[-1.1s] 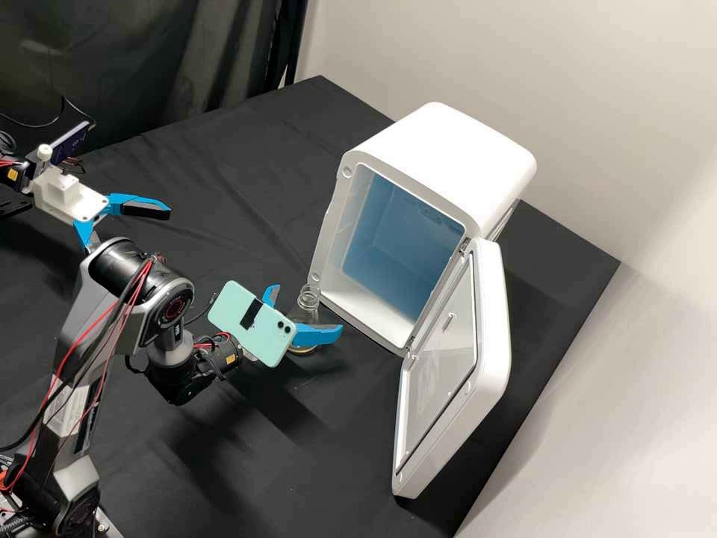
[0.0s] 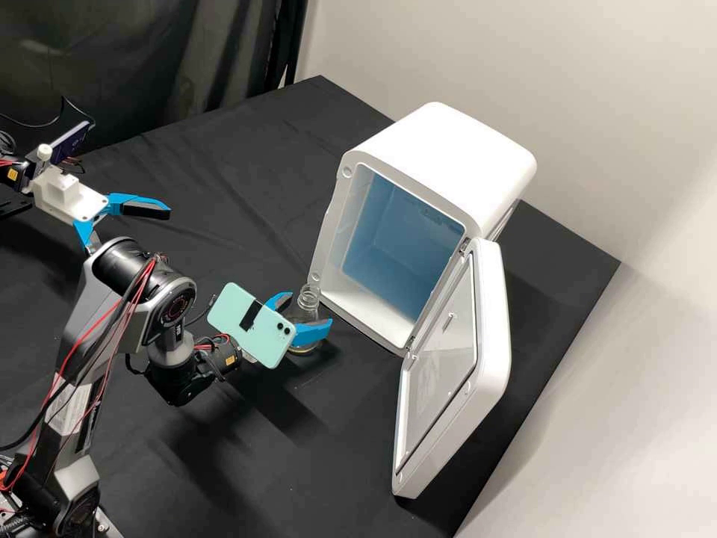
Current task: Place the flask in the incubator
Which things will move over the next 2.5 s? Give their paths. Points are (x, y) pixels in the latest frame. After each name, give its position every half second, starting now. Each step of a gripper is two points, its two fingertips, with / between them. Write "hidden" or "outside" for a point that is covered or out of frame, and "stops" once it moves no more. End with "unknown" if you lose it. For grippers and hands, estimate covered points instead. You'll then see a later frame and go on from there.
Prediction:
clear glass flask: (305, 324) (304, 321) (303, 320) (310, 320) (318, 321) (324, 322)
right gripper: (294, 294)/(333, 323) (300, 295)/(327, 315) (299, 295)/(326, 313) (306, 293)/(335, 314) (314, 291)/(343, 316) (319, 290)/(350, 317)

